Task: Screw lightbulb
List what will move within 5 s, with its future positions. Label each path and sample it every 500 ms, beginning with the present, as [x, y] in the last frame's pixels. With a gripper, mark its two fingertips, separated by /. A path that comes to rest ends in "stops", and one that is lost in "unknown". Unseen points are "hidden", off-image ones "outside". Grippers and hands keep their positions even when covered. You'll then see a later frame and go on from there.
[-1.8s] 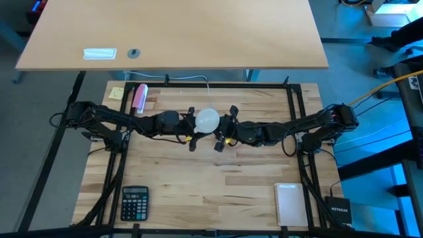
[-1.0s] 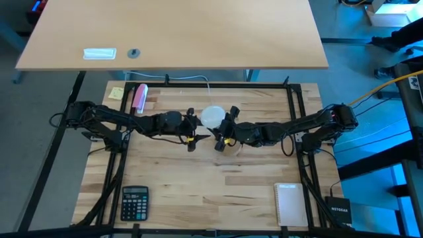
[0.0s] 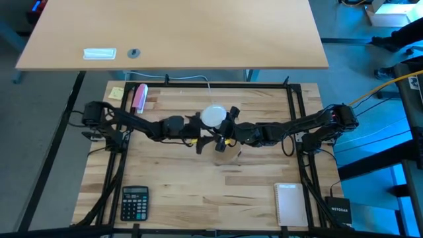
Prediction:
white lightbulb: [214, 117] [215, 117] [214, 117] [212, 118] [210, 119] [207, 130] [207, 136] [207, 132] [209, 123] [209, 123] [207, 129]
wooden lamp base with socket: [225, 147] [224, 148] [222, 148] [219, 147] [216, 146] [212, 155] [209, 160] [210, 154] [210, 142] [208, 140] [209, 147]
robot's left gripper: [218, 129]/[219, 138] [225, 131]/[226, 139] [225, 132]/[226, 137] [223, 130]/[223, 135] [219, 129]/[219, 134] [216, 144]/[214, 150] [215, 149]/[212, 155] [215, 144]/[214, 150] [215, 127]/[216, 133] [214, 126]/[215, 132] [215, 143]/[213, 149]
robot's right gripper: [207, 128]/[213, 116] [207, 129]/[212, 117] [207, 129]/[212, 117] [206, 132]/[211, 117] [212, 134]/[216, 117] [215, 144]/[214, 126] [209, 154]/[203, 138] [205, 143]/[204, 136] [207, 126]/[209, 118] [205, 129]/[208, 117] [216, 143]/[216, 126]

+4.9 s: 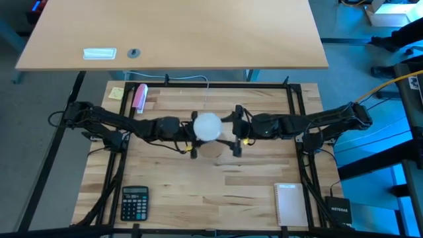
white lightbulb: [208, 128] [207, 136] [207, 136] [207, 129] [207, 122] [207, 120] [206, 130] [206, 137] [207, 126] [208, 117] [209, 118]
wooden lamp base with socket: [210, 144] [206, 157] [206, 157] [207, 150] [206, 140] [207, 138] [206, 152] [204, 160] [206, 147] [207, 137] [207, 138]
robot's left gripper: [215, 133]/[215, 139] [212, 151]/[209, 157] [212, 152]/[209, 157] [213, 140]/[212, 145] [212, 125]/[213, 130] [211, 124]/[213, 129] [212, 144]/[210, 149] [211, 149]/[208, 155] [213, 139]/[211, 145] [211, 123]/[212, 128] [211, 124]/[212, 130]
robot's right gripper: [215, 139]/[216, 121] [209, 153]/[204, 138] [206, 153]/[201, 142] [203, 139]/[203, 131] [203, 124]/[206, 116] [206, 130]/[212, 113] [208, 147]/[206, 129] [204, 152]/[200, 139] [203, 139]/[202, 131] [203, 119]/[206, 112] [206, 130]/[210, 115]

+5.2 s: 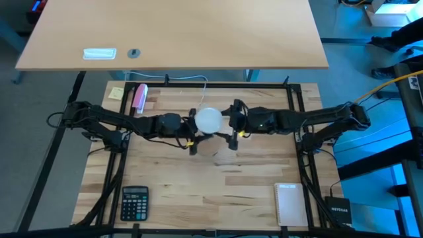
white lightbulb: [209, 122] [205, 137] [207, 134] [209, 126] [210, 121] [209, 121] [207, 118] stops
wooden lamp base with socket: [208, 142] [208, 159] [209, 154] [209, 146] [209, 140] stops
robot's left gripper: [213, 130]/[213, 136] [213, 148]/[210, 153] [214, 142]/[213, 147] [213, 124]/[214, 130] [213, 126]/[214, 132] [214, 130]/[215, 135] [214, 127]/[215, 137] [208, 127]/[209, 137] [208, 126]/[210, 135] stops
robot's right gripper: [213, 132]/[215, 115] [206, 150]/[202, 135] [203, 141]/[202, 132] [205, 123]/[208, 115] [215, 133]/[219, 115] [221, 144]/[224, 127] stops

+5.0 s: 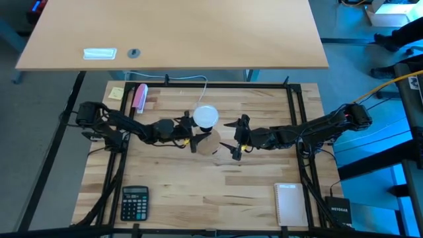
white lightbulb: [206, 118] [206, 118] [206, 118] [206, 118] [205, 120] [206, 132] [208, 133] [208, 118] [206, 105] [208, 104] [202, 126]
wooden lamp base with socket: [207, 140] [208, 140] [207, 140] [207, 140] [207, 142] [206, 154] [206, 157] [206, 146] [204, 132] [202, 132] [210, 149]
robot's left gripper: [208, 124]/[211, 133] [210, 126]/[212, 131] [210, 125]/[212, 131] [210, 125]/[212, 131] [210, 126]/[212, 132] [212, 137]/[211, 144] [212, 144]/[210, 151] [213, 134]/[213, 140] [207, 115]/[210, 120] [207, 115]/[210, 120] [212, 132]/[212, 138]
robot's right gripper: [220, 142]/[224, 125] [218, 143]/[223, 126] [211, 135]/[218, 120] [200, 130]/[206, 116] [201, 126]/[204, 119] [202, 141]/[201, 134] [208, 149]/[204, 142] [213, 136]/[212, 120] [204, 114]/[211, 102] [201, 110]/[207, 102] [200, 135]/[199, 127]

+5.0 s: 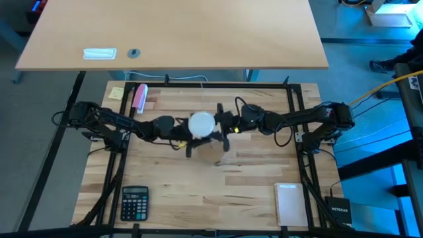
white lightbulb: [202, 126] [202, 118] [203, 111] [203, 104] [204, 106] [205, 106] [207, 122] [211, 129] [211, 118] [209, 103] [206, 99]
wooden lamp base with socket: [210, 149] [208, 143] [205, 136] [202, 129] [202, 130] [202, 130] [204, 145] [197, 155] [199, 146] [199, 133] [198, 128]
robot's left gripper: [212, 132]/[212, 138] [212, 141]/[210, 147] [211, 125]/[212, 131] [205, 113]/[208, 118] [205, 113]/[209, 119] [206, 114]/[209, 119] [210, 130]/[210, 136] [209, 142]/[206, 148] [210, 131]/[210, 137] [202, 106]/[205, 111] [200, 102]/[204, 107]
robot's right gripper: [200, 135]/[199, 127] [204, 145]/[201, 137] [213, 127]/[216, 111] [203, 112]/[211, 100] [199, 112]/[206, 100] [197, 112]/[201, 103] [200, 129]/[199, 122] [202, 139]/[200, 132] [208, 132]/[209, 115] [214, 112]/[222, 96] [194, 104]/[203, 91]

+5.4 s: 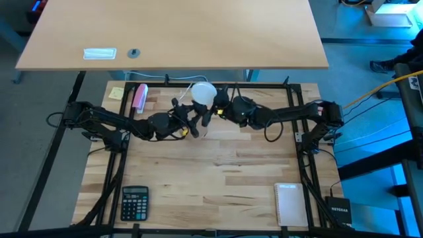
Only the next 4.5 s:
white lightbulb: [204, 95] [205, 113] [207, 127] [204, 124] [203, 123] [203, 123] [205, 123] [207, 122] [207, 120] [206, 112]
wooden lamp base with socket: [197, 124] [198, 141] [200, 154] [201, 151] [202, 150] [202, 150] [201, 150] [201, 149] [201, 147] [202, 139]
robot's left gripper: [201, 105]/[204, 110] [207, 118]/[208, 124] [208, 141]/[206, 147] [209, 136]/[208, 142] [209, 136]/[208, 142] [209, 135]/[208, 141] [209, 135]/[208, 141] [209, 135]/[208, 141] [209, 135]/[207, 141] [207, 117]/[209, 123]
robot's right gripper: [192, 100]/[199, 90] [193, 113]/[194, 107] [199, 139]/[195, 132] [197, 136]/[194, 128] [196, 135]/[194, 127] [196, 134]/[193, 123] [198, 136]/[195, 121] [204, 133]/[202, 117] [209, 131]/[207, 116] [220, 121]/[222, 105]

